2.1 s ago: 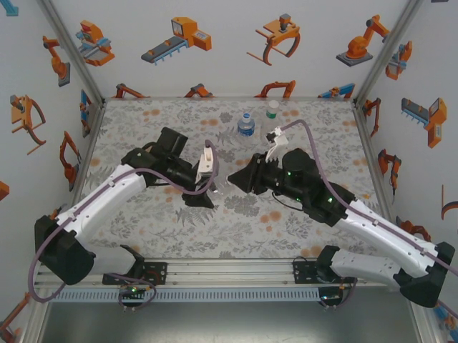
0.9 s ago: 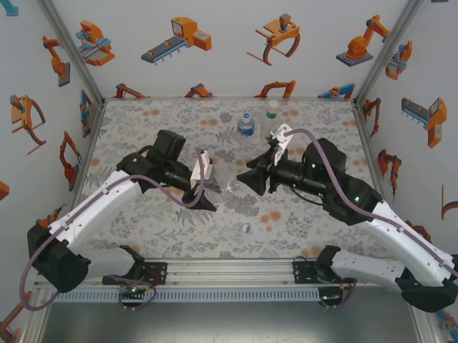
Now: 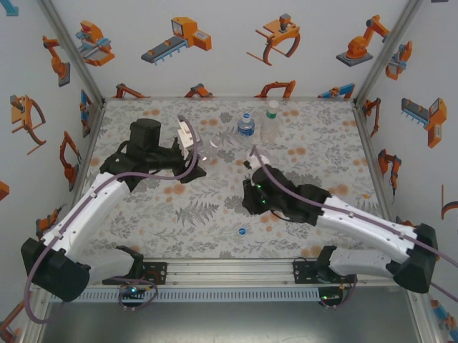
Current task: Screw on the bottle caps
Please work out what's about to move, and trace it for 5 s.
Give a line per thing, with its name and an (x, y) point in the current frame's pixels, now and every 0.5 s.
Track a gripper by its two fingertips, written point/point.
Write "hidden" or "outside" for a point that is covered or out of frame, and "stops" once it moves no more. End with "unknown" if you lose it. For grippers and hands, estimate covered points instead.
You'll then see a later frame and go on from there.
clear plastic bottle: (200, 154) (188, 146) (188, 147) (189, 147) (189, 147) (190, 149) (205, 175) (208, 192) stops
blue and white bottle cap: (242, 232) (242, 232) hidden hidden hidden hidden hidden (245, 189) (236, 193) (233, 193) (231, 193)
robot's left gripper: (205, 152)/(210, 164) (190, 145)/(199, 157) (190, 146)/(199, 157) (191, 146)/(199, 158) (192, 147)/(200, 158) (195, 149)/(202, 160) (212, 173)/(213, 188) (217, 187)/(215, 203) (218, 190)/(215, 207) stops
robot's right gripper: (241, 192)/(247, 190) (233, 219)/(245, 216) (233, 221)/(243, 218) (233, 221)/(242, 219) (233, 221)/(242, 218) (233, 211)/(241, 209) (239, 186)/(246, 180) (238, 192)/(240, 180) (229, 197)/(230, 185) (226, 197)/(227, 185) (227, 203)/(226, 191)

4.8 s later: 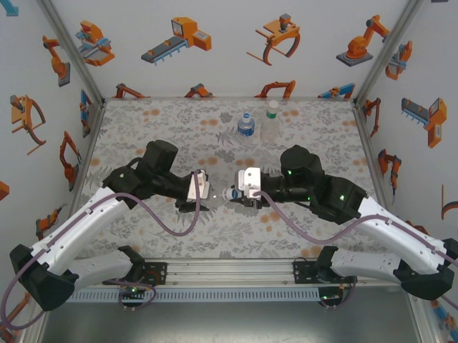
clear plastic bottle: (209, 195) (207, 195) (206, 195) (204, 194) (206, 189) (207, 185) (206, 191) (206, 193) (209, 185) (212, 178) (214, 176)
blue and white bottle cap: (232, 194) (230, 192) (228, 191) (226, 189) (227, 182) (228, 177) (228, 184) (229, 184) (231, 173) (232, 166) (233, 163)
robot's left gripper: (218, 191)/(214, 208) (217, 196)/(214, 212) (215, 194)/(212, 210) (213, 190)/(211, 205) (209, 185)/(211, 200) (213, 180)/(215, 195) (219, 186)/(218, 202) (221, 193)/(217, 210) (220, 175)/(221, 191) (220, 169)/(223, 184) (221, 169)/(225, 183)
robot's right gripper: (226, 199)/(226, 187) (226, 206)/(224, 194) (225, 190)/(230, 181) (232, 175)/(237, 177) (235, 169)/(239, 175) (237, 162)/(242, 166) (231, 173)/(236, 167) (229, 189)/(231, 178) (234, 157)/(240, 154) (241, 150)/(247, 153) (243, 149)/(249, 153)

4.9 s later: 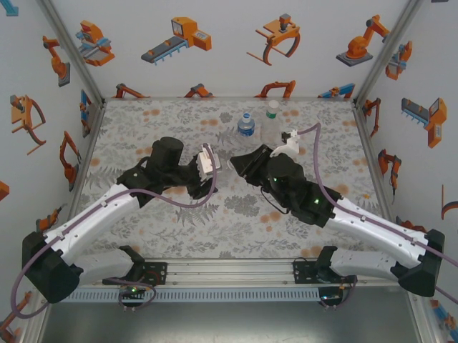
clear plastic bottle: (213, 175) (216, 178) (220, 184) (218, 193) (215, 201) (215, 201) (216, 200) (215, 197) (212, 193) stops
blue and white bottle cap: (233, 163) hidden (242, 173) (240, 185) (238, 195) (238, 195) (238, 194) (238, 191) (233, 186) (229, 181) (233, 183)
robot's left gripper: (220, 169)/(224, 183) (228, 168)/(230, 183) (229, 177)/(229, 193) (227, 195)/(222, 210) (226, 199)/(220, 214) (226, 199)/(220, 214) (226, 199)/(220, 214) (226, 195)/(221, 210) (225, 190)/(222, 205) (218, 185)/(218, 200) (222, 182)/(221, 198)
robot's right gripper: (242, 150)/(249, 153) (239, 152)/(250, 156) (251, 150)/(267, 143) (239, 199)/(239, 176) (235, 203)/(232, 185) (231, 201)/(229, 188) (231, 201)/(229, 189) (232, 197)/(230, 184) (231, 179)/(235, 170) (234, 165)/(240, 168) (238, 157)/(247, 161)

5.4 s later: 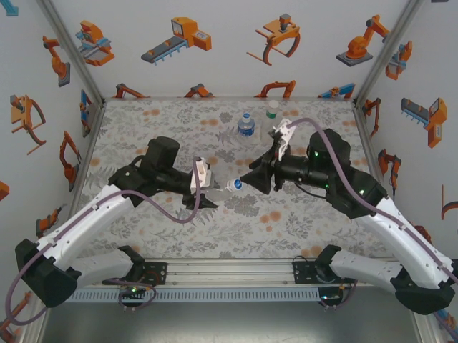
clear plastic bottle: (213, 190) (213, 193) (213, 196) (213, 196) (214, 186) (216, 183) (217, 193) (215, 204) (213, 207) (213, 207) (214, 202)
blue and white bottle cap: (235, 184) (235, 188) (235, 191) (235, 190) (234, 177) (235, 174) (237, 186) (236, 199) (235, 202) (235, 202) (235, 196)
robot's left gripper: (224, 186)/(221, 202) (224, 192)/(220, 208) (224, 193)/(220, 209) (224, 193)/(220, 209) (223, 179)/(223, 194) (223, 177)/(224, 191) (227, 188)/(224, 203) (221, 206)/(215, 220) (221, 208)/(215, 221) (221, 208)/(215, 221) (222, 205)/(218, 218)
robot's right gripper: (241, 166)/(248, 155) (237, 196)/(235, 177) (233, 197)/(230, 183) (231, 192)/(230, 182) (238, 159)/(243, 159) (240, 155)/(248, 159) (240, 169)/(247, 155) (238, 206)/(233, 187) (235, 210)/(230, 194) (232, 209)/(228, 196) (227, 195)/(228, 185)

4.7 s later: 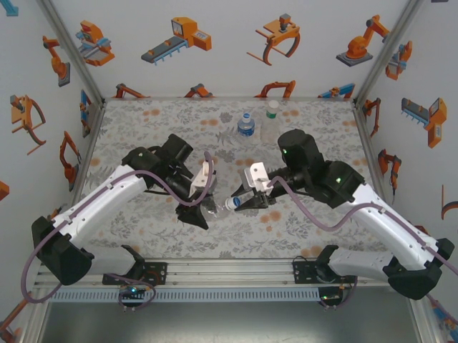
clear plastic bottle: (213, 207) (215, 199) (217, 191) (219, 188) (217, 201) (214, 204) (214, 204) (215, 200) (220, 186) (234, 172) (252, 151)
blue and white bottle cap: (235, 202) (236, 193) (237, 183) (238, 178) (237, 194) (235, 198) (235, 198) (234, 190) hidden hidden hidden
robot's left gripper: (221, 208)/(214, 221) (225, 195)/(223, 208) (227, 177)/(229, 190) (230, 185)/(228, 199) (226, 201)/(220, 215) (225, 204)/(218, 218) (226, 203)/(218, 217) (226, 201)/(220, 215) (228, 184)/(228, 197) (217, 159)/(223, 182) (200, 158)/(213, 180)
robot's right gripper: (231, 208)/(228, 196) (229, 173)/(234, 168) (244, 155)/(251, 158) (238, 165)/(247, 156) (238, 201)/(236, 181) (235, 206)/(231, 188) (230, 207)/(226, 190) (226, 192)/(226, 184) (232, 159)/(239, 159) (240, 149)/(248, 149) (256, 123)/(264, 121)

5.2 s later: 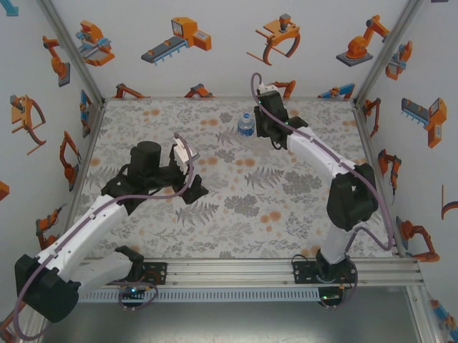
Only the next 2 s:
robot's left gripper: (197, 161)/(211, 181) (190, 161)/(207, 180) (158, 157)/(182, 166) (135, 165)/(159, 167) (137, 161)/(159, 162)
robot's right gripper: (259, 118)/(267, 117) (255, 116)/(268, 114) (290, 110)/(317, 110) (311, 163)/(335, 166) (309, 162)/(333, 165)

